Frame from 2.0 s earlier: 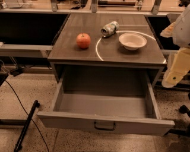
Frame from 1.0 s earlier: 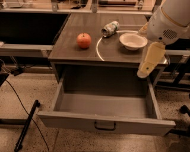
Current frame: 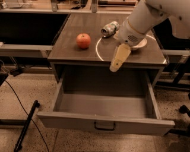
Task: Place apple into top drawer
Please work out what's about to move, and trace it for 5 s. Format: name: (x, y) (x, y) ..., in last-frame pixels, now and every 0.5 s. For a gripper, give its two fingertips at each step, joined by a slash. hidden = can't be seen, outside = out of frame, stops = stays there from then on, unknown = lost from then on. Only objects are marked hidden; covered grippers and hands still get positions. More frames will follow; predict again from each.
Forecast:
red apple: (83, 41) (83, 41) (83, 41) (83, 41) (83, 41) (83, 41) (83, 41) (81, 41) (77, 40) (78, 38) (88, 38)
robot gripper with yellow fingers: (113, 70)/(114, 37) (111, 60)/(116, 30) (102, 55)/(112, 28) (92, 53)/(105, 28) (86, 53)/(100, 30) (81, 53)/(94, 32) (75, 53)/(88, 35) (72, 49)/(82, 36) (71, 45)/(76, 36) (72, 44)/(77, 34) (81, 45)/(87, 34)

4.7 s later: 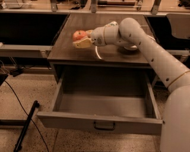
red apple: (80, 38) (92, 38) (100, 41) (102, 51) (103, 58) (104, 62) (104, 64) (105, 66) (107, 69) (108, 73) (108, 75)
robot gripper with yellow fingers: (74, 44)/(79, 34) (85, 46)/(91, 34) (92, 48)/(98, 35) (94, 58)/(100, 46) (95, 64)/(101, 52) (97, 69)/(102, 56) (99, 74)/(101, 57) (101, 78)/(100, 58) (103, 81)/(102, 61) (104, 84)/(104, 65) (103, 85)/(105, 66)

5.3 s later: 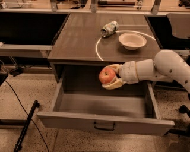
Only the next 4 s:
red apple: (107, 76) (106, 83) (106, 88) (104, 92) (101, 96) (99, 95) (98, 94) (98, 95) (99, 98)
robot gripper with yellow fingers: (102, 86)/(104, 68) (102, 93)/(104, 76) (101, 97)/(104, 80) (98, 100)/(102, 85) (96, 103)/(99, 89) (94, 102)/(97, 88) (92, 102)/(96, 88) (93, 104)/(97, 86) (95, 111)/(101, 81)

